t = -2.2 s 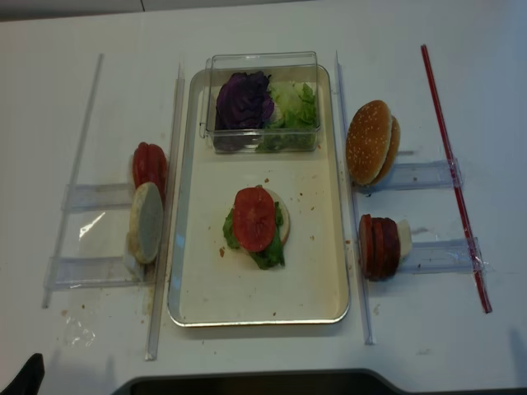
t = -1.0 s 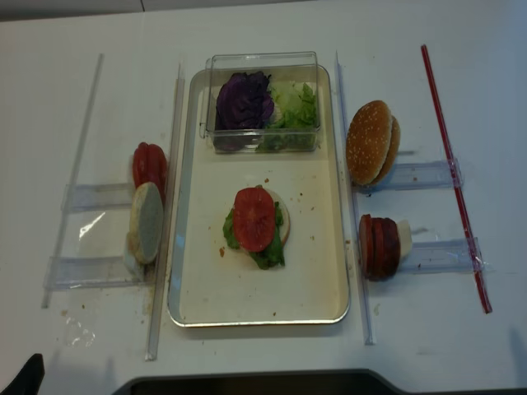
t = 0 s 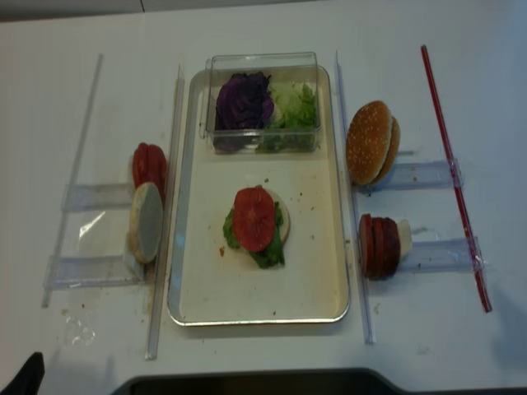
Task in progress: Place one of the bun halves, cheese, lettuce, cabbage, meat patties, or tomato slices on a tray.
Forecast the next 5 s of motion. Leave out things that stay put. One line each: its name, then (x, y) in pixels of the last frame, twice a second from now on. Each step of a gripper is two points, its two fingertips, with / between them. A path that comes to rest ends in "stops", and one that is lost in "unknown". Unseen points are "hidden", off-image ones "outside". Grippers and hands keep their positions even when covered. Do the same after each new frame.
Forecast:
right gripper: outside outside (492, 226)/(492, 242) (452, 206)/(454, 223) (410, 202)/(415, 217) (377, 230)/(388, 239) (371, 231)/(392, 233) (365, 231)/(396, 227) (361, 231)/(398, 224) (360, 236)/(389, 230) (357, 242)/(378, 236)

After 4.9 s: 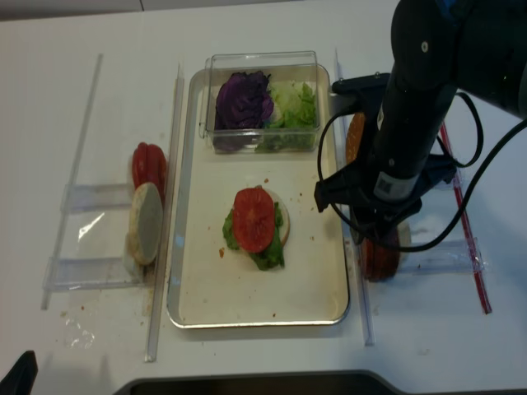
pink round meat slice: (366, 245) (366, 245) (366, 245) (366, 245) (366, 245) (364, 244) (354, 232) (341, 224) (334, 208) (322, 173) (305, 145)
right gripper: (357, 242)/(380, 235) (359, 243)/(373, 239) (363, 240)/(371, 239) (364, 238)/(371, 236) (361, 241)/(367, 239) (359, 238)/(365, 237) (355, 227)/(361, 227) (344, 221)/(350, 220) (337, 204)/(342, 205) (328, 165)/(333, 169) (313, 134)/(318, 141)

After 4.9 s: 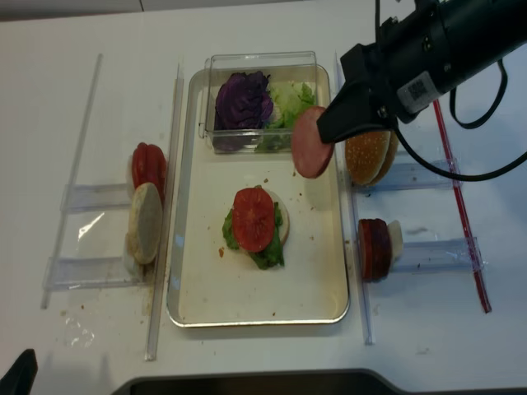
pink round meat slice: (312, 142) (282, 154) (276, 156) (255, 177) (254, 188) (251, 198) (248, 208) (250, 209) (251, 209) (254, 212) (256, 214)
right gripper: (319, 132)/(324, 138) (293, 143)/(298, 152) (289, 145)/(292, 155) (267, 167)/(270, 176) (263, 177)/(267, 185) (261, 187)/(263, 195) (258, 197)/(260, 204) (259, 198)/(262, 206) (261, 199)/(264, 207) (256, 192)/(268, 211) (249, 187)/(271, 217)

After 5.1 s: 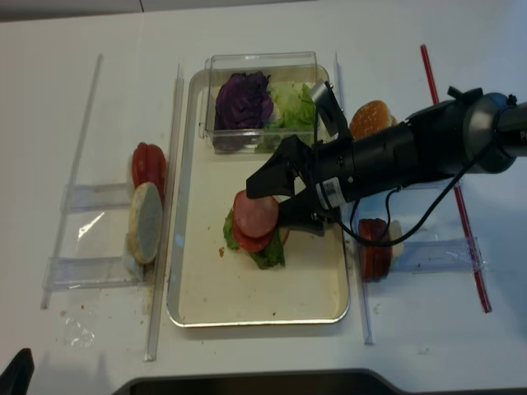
right gripper: (248, 188)/(271, 218) (250, 184)/(276, 210) (256, 182)/(286, 200) (263, 178)/(296, 190) (269, 175)/(306, 179) (297, 162)/(339, 155) (337, 159)/(383, 143) (381, 138)/(431, 115) (439, 91)/(493, 79) (484, 56)/(525, 46) (525, 58)/(525, 53)

